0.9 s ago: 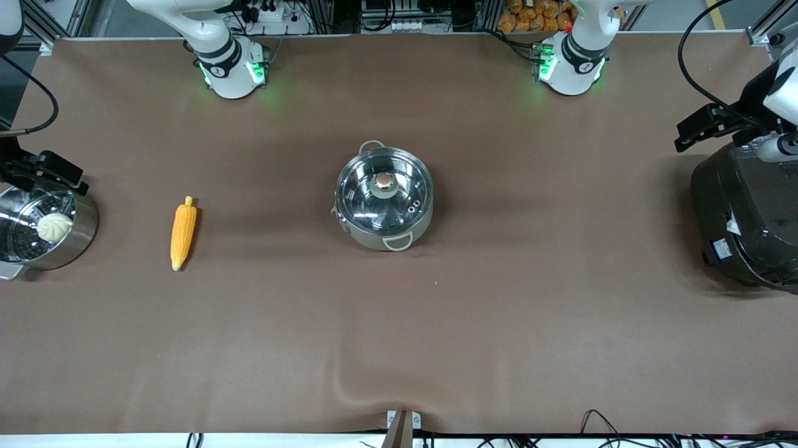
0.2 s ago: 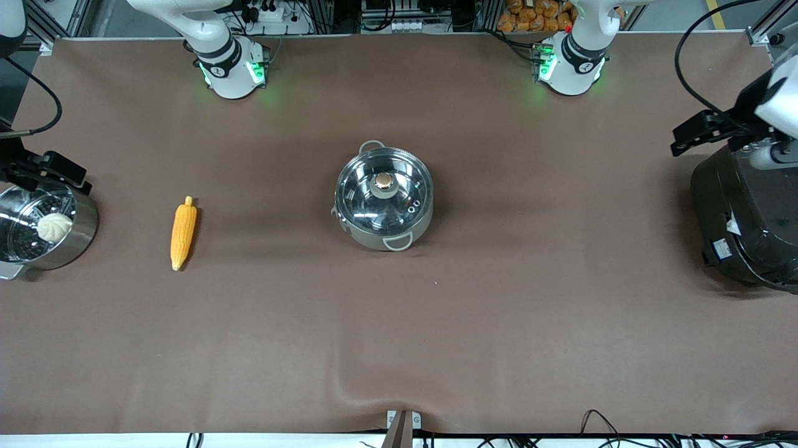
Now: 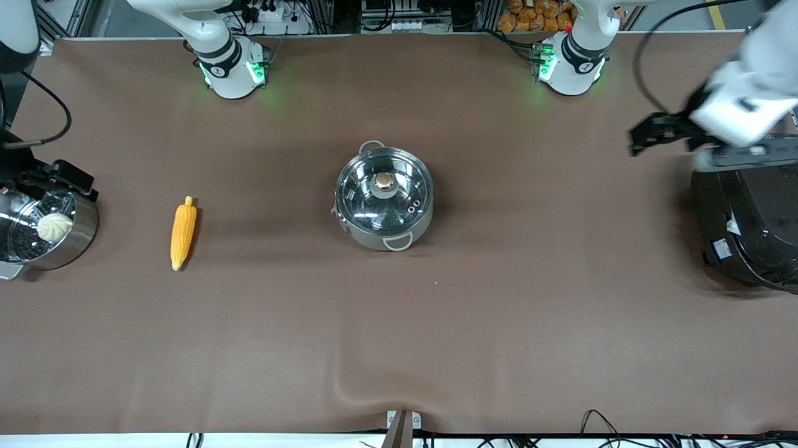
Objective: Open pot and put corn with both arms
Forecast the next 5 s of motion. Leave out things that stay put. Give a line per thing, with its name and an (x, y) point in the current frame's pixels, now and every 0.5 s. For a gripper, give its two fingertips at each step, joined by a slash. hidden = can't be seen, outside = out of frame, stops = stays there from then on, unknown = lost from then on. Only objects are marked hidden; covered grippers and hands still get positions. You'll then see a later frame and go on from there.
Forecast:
yellow corn cob: (183, 234) (183, 234) (183, 234) (183, 234) (183, 234) (183, 234) (187, 233) (195, 232) (203, 230) (229, 224) (307, 198)
glass pot lid: (384, 189) (384, 189) (384, 189) (384, 189) (384, 189) (384, 189) (412, 193) (469, 201) (525, 209) (583, 220) (575, 215)
robot's left gripper: (629, 152)/(680, 147) (475, 150)/(520, 142) (396, 169)/(435, 157) (372, 180)/(407, 165) (369, 189)/(399, 175) (372, 189)/(396, 177) (375, 187)/(392, 179) (389, 167)/(408, 158) (492, 187)/(513, 178) (582, 217)/(601, 211) (575, 212)/(592, 207)
robot's right gripper: (44, 196)/(94, 198) (79, 225)/(124, 224) (110, 242)/(149, 237) (134, 254)/(170, 249) (150, 249)/(184, 244) (158, 245)/(191, 240) (167, 240)/(197, 235) (184, 239)/(198, 237) (190, 235)/(201, 233) (228, 229)/(240, 228) (301, 204)/(315, 205)

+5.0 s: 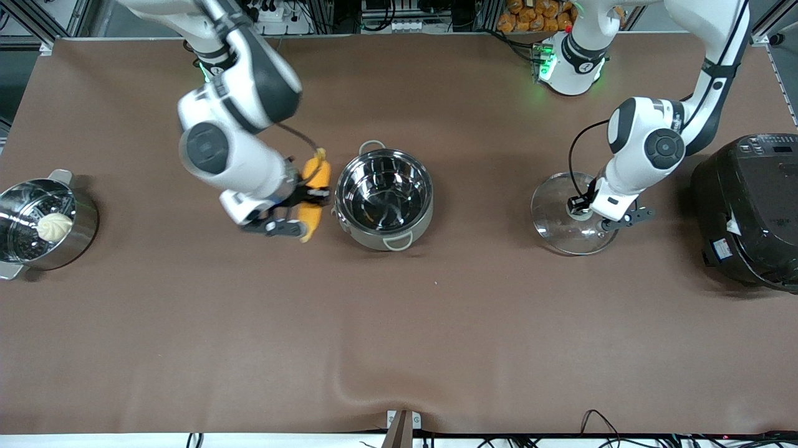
yellow corn cob: (313, 195) (353, 189) (377, 191) (384, 194) stops
robot's left gripper: (574, 211)/(590, 206) (569, 210)/(585, 206) (596, 231)/(625, 218) (636, 226)/(670, 209) (658, 203)/(698, 185) (666, 191)/(708, 174) (674, 174)/(721, 161) (676, 165)/(726, 154) (673, 166)/(724, 157) (677, 166)/(728, 158) (652, 161)/(703, 156)
robot's right gripper: (307, 202)/(321, 203) (346, 191)/(360, 192) (371, 197)/(384, 198) (374, 197)/(388, 199) (364, 194)/(399, 199) (311, 191)/(349, 201) (167, 173)/(213, 177) (46, 177)/(96, 176) (20, 174)/(74, 173) (31, 167)/(83, 166) (31, 170)/(83, 169)

